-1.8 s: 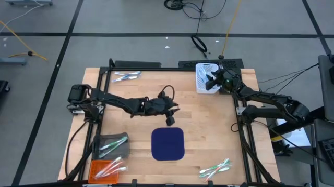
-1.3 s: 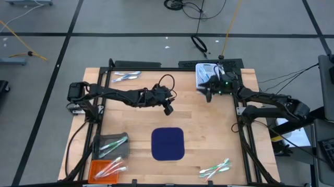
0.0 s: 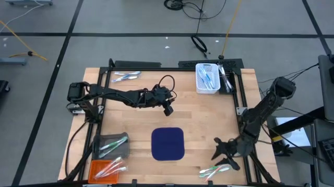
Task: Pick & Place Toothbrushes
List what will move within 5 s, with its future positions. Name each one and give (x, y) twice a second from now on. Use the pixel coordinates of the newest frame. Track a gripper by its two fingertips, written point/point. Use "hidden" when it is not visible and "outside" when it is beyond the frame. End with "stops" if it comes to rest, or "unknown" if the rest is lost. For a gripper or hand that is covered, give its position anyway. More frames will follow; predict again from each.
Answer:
orange toothbrush: (216, 170) (216, 170) (216, 169) (215, 168) (213, 164) (206, 146) (198, 129) (194, 116) (191, 110) stops
robot's left gripper: (173, 96)/(175, 100) (173, 96)/(175, 100) (172, 97)/(174, 100) (173, 97)/(174, 100) (173, 97)/(174, 100) (179, 103)/(180, 106) (181, 106)/(182, 110) (186, 107)/(186, 112) (187, 107)/(187, 111) (188, 107)/(188, 112) (188, 109)/(188, 110)
robot's right gripper: (215, 165)/(212, 160) (221, 172)/(218, 167) (221, 169)/(219, 165) (222, 168)/(221, 167) (220, 164)/(219, 164) (206, 144)/(206, 144) (197, 129)/(197, 128) (194, 116)/(194, 115) (192, 110)/(192, 110) (190, 111)/(190, 110) (190, 111)/(190, 110)

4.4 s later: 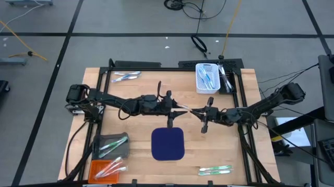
orange toothbrush: (190, 110) (189, 110) (178, 118) (154, 136) (134, 152) (117, 166) (106, 167) (103, 166) (104, 166) stops
robot's left gripper: (187, 108)/(188, 112) (188, 109)/(188, 110) (182, 113)/(182, 114) (155, 133)/(155, 133) (139, 148)/(139, 148) (123, 158)/(123, 159) (111, 158)/(111, 158) (107, 157)/(107, 157) (105, 159)/(106, 160) (104, 160)/(107, 163) (107, 152)/(111, 156)

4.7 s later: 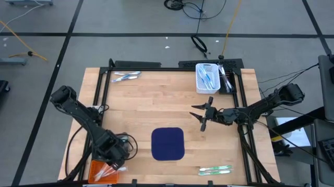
robot's left gripper: (103, 159)/(108, 163) (111, 142)/(115, 145) (118, 107)/(121, 109) (122, 84)/(124, 86) (122, 82)/(124, 84) (119, 79)/(122, 80) (118, 78)/(121, 80) (120, 80)/(121, 80) (121, 81)/(121, 81) stops

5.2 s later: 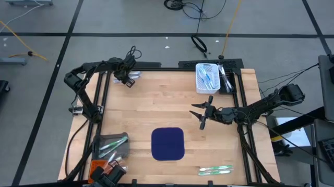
gray-purple toothbrush: (126, 79) (126, 80) (125, 82) (125, 82) (125, 82) (125, 83) (125, 83) (129, 81) (141, 82) (154, 87) (165, 93)
robot's left gripper: (121, 79)/(123, 81) (119, 81)/(119, 81) (123, 82)/(123, 82) (121, 83)/(124, 85) (122, 80)/(126, 84) (124, 83)/(124, 83) (123, 84)/(123, 84) (128, 81)/(128, 81) (139, 84)/(139, 84) (153, 88)/(153, 88) (165, 93)/(165, 93)

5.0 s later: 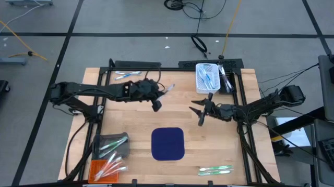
gray-purple toothbrush: (165, 93) (177, 102) (184, 104) (187, 105) (189, 103) (198, 95) (216, 79) (232, 74) (237, 75) (230, 75) (222, 74)
robot's left gripper: (165, 93)/(165, 93) (177, 102)/(177, 102) (184, 106)/(184, 106) (187, 107)/(187, 107) (187, 107)/(187, 107) (187, 108)/(187, 111) (187, 112)/(187, 115) stops
robot's right gripper: (189, 107)/(191, 102) (189, 104)/(192, 99) (189, 104)/(191, 99) (190, 103)/(190, 101) (190, 102)/(190, 102) (198, 94)/(198, 94) (217, 81)/(217, 81) (234, 74)/(234, 74) (238, 73)/(238, 73) (232, 74)/(232, 74) (222, 74)/(222, 74)

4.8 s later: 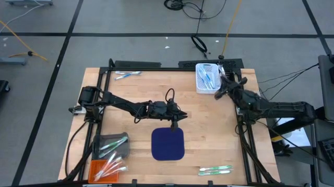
robot's right gripper: (221, 77)/(221, 77) (228, 71)/(228, 71) (227, 73)/(227, 73) (227, 74)/(227, 74) (225, 76)/(228, 74) (220, 77)/(224, 75) (206, 95)/(208, 91) (207, 124)/(206, 119) (210, 149)/(208, 144) (212, 165)/(210, 160) (212, 171)/(210, 166)

